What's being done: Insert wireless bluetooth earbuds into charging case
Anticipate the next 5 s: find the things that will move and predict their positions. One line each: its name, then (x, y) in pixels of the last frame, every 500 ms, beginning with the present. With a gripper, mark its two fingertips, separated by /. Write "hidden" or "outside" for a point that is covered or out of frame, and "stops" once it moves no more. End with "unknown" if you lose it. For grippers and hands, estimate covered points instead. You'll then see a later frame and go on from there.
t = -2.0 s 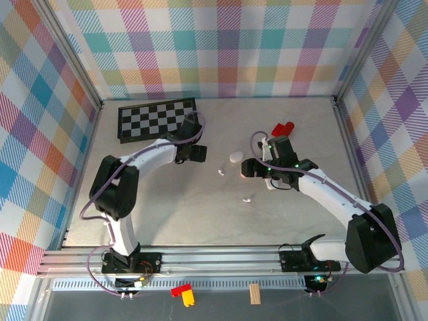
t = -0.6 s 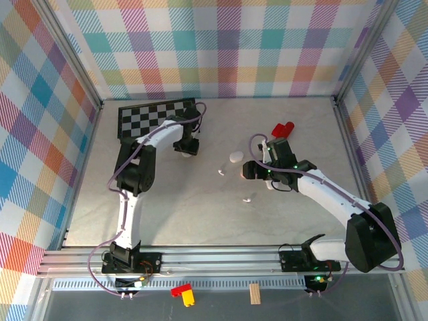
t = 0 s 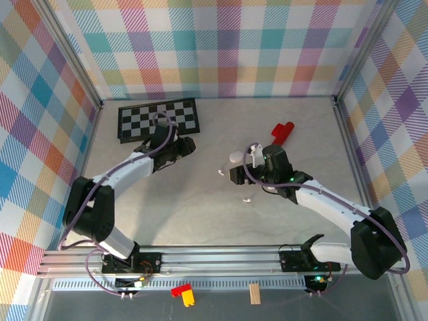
white round charging case: hidden hidden hidden (189, 154) (199, 156) (208, 159) (218, 160) (220, 163) (222, 165) stops
robot's left gripper: (184, 148)/(192, 145) (179, 151)/(185, 146) (175, 153)/(182, 148) (175, 154)/(181, 149) (174, 155)/(181, 149) (167, 148)/(186, 146) (188, 151)/(205, 164) (208, 159)/(218, 182) (218, 164)/(220, 180) (221, 166)/(222, 178) (222, 169)/(223, 179)
robot's right gripper: (233, 170)/(248, 165) (199, 178)/(212, 164) (183, 163)/(195, 147) (179, 155)/(188, 144) (180, 151)/(182, 149) (199, 158)/(201, 155) (221, 160)/(222, 157) (226, 159)/(227, 155) (227, 167)/(227, 164) stops

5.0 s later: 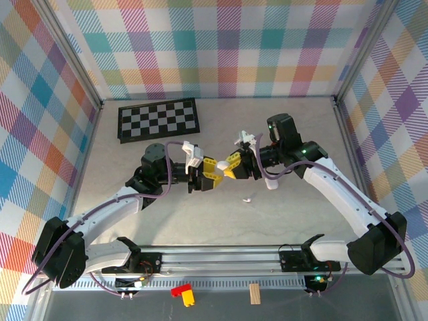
white round charging case: (223, 166) (222, 167) (221, 167) (219, 162) (219, 159) (219, 161) (219, 160) (218, 158) stops
robot's left gripper: (222, 169)/(223, 179) (223, 169)/(223, 178) (224, 173)/(224, 176) (223, 166)/(223, 170) (222, 164)/(223, 168) (222, 168)/(223, 172) (221, 159)/(222, 163) stops
robot's right gripper: (225, 170)/(225, 166) (224, 171)/(224, 167) (223, 171)/(223, 167) (224, 163)/(229, 151) (224, 158)/(233, 145) (230, 148)/(242, 136) (258, 160)/(272, 164) (251, 194)/(260, 199) (247, 198)/(253, 201) (244, 192)/(249, 194) (244, 193)/(250, 195)

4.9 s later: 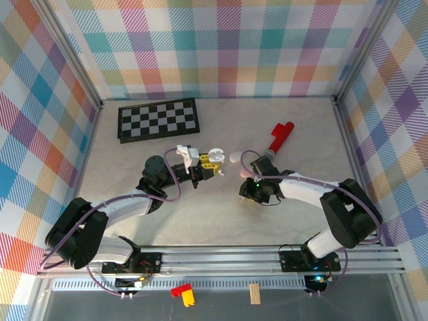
white wireless earbud: (243, 199) (243, 199) (245, 195) (245, 192) hidden hidden (223, 162) (222, 161) hidden (223, 159) hidden
robot's left gripper: (219, 160)/(220, 163) (219, 160)/(220, 163) (219, 160)/(220, 163) (221, 164)/(222, 168) (223, 166)/(224, 170) (224, 168)/(225, 171) (224, 166)/(225, 170) (225, 165)/(226, 168) stops
robot's right gripper: (245, 193)/(251, 195) (244, 194)/(249, 195) (245, 194)/(248, 195) (250, 172)/(253, 172) (242, 154)/(245, 153) (226, 155)/(229, 153) (225, 157)/(227, 155) (226, 157)/(228, 155) (223, 160)/(230, 153) (227, 152)/(239, 145) (225, 153)/(237, 146)

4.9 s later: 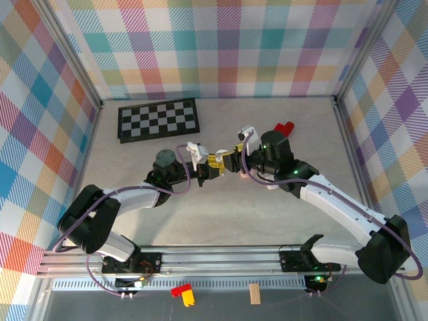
white round charging case: (223, 156) (221, 155) (209, 148) (189, 138) (178, 136) (179, 139) (181, 141) (182, 142) (177, 140) (178, 141) (188, 146)
white wireless earbud: hidden (221, 156) (211, 150) (192, 139) (181, 138) (183, 140) (184, 142) (185, 142) (181, 141) (181, 142) (192, 147)
white wireless earbud: (221, 173) (221, 173) (221, 173) (221, 173) (223, 174) (230, 181) (238, 190) (248, 203) (248, 203) (248, 204) hidden
robot's left gripper: (226, 162)/(227, 165) (226, 162)/(227, 165) (207, 149)/(208, 152) (194, 142)/(196, 145) (181, 139)/(183, 141) (182, 140)/(184, 143) (185, 144)/(187, 147) (186, 145)/(188, 148) (180, 144)/(183, 146) stops
robot's right gripper: (225, 154)/(237, 147) (224, 153)/(237, 146) (238, 147)/(252, 144) (224, 162)/(234, 160) (218, 169)/(225, 166) (222, 170)/(226, 169) (240, 187)/(244, 186) (245, 195)/(255, 193) (247, 197)/(255, 192) (248, 201)/(254, 198) (249, 201)/(253, 199)

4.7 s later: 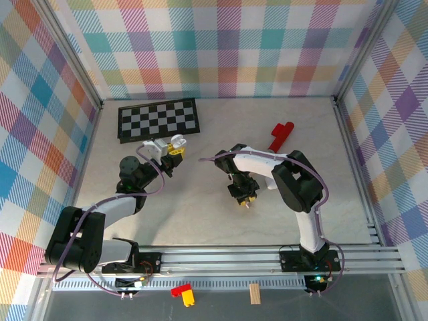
white round charging case: (178, 142) (196, 148) (213, 155) (224, 156) (229, 155) (229, 155) (229, 154) (229, 152) stops
white wireless earbud: (181, 142) (199, 149) (217, 156) hidden hidden hidden hidden hidden hidden hidden hidden
white wireless earbud: (247, 204) hidden hidden hidden hidden hidden hidden hidden hidden (228, 153) (228, 153)
robot's left gripper: (181, 145)/(184, 147) (186, 148)/(188, 150) (214, 160)/(216, 163) (230, 160)/(231, 163) (232, 159)/(234, 162) (232, 159)/(234, 162) (233, 159)/(234, 162) (233, 158)/(235, 160) stops
robot's right gripper: (248, 201)/(253, 199) (249, 195)/(254, 194) (246, 164)/(250, 163) (236, 150)/(240, 149) (233, 152)/(237, 152) (232, 150)/(236, 150) (232, 149)/(236, 149) (232, 148)/(236, 148) (233, 148)/(237, 147) (234, 149)/(238, 149) (231, 150)/(240, 149)

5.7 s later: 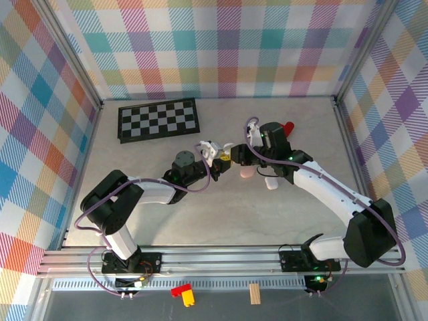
white round charging case: (229, 150) (229, 150) (229, 153) (229, 158) (227, 160) (227, 160) (226, 167) (228, 166) (234, 171) (241, 184) (236, 193)
robot's left gripper: (233, 154)/(235, 157) (233, 155)/(235, 158) (232, 156)/(234, 159) (230, 162)/(232, 165) (228, 163)/(230, 166) (226, 161)/(228, 164) (227, 172)/(227, 176) (227, 169)/(226, 178) (214, 158)/(221, 181) (220, 168)/(226, 192) (220, 173)/(223, 198)
robot's right gripper: (233, 152)/(236, 151) (228, 152)/(234, 151) (233, 150)/(238, 150) (230, 139)/(236, 139) (229, 150)/(234, 149) (236, 155)/(245, 151) (231, 171)/(236, 161) (230, 169)/(231, 166) (250, 158)/(253, 158) (243, 183)/(246, 184) (237, 189)/(246, 192)

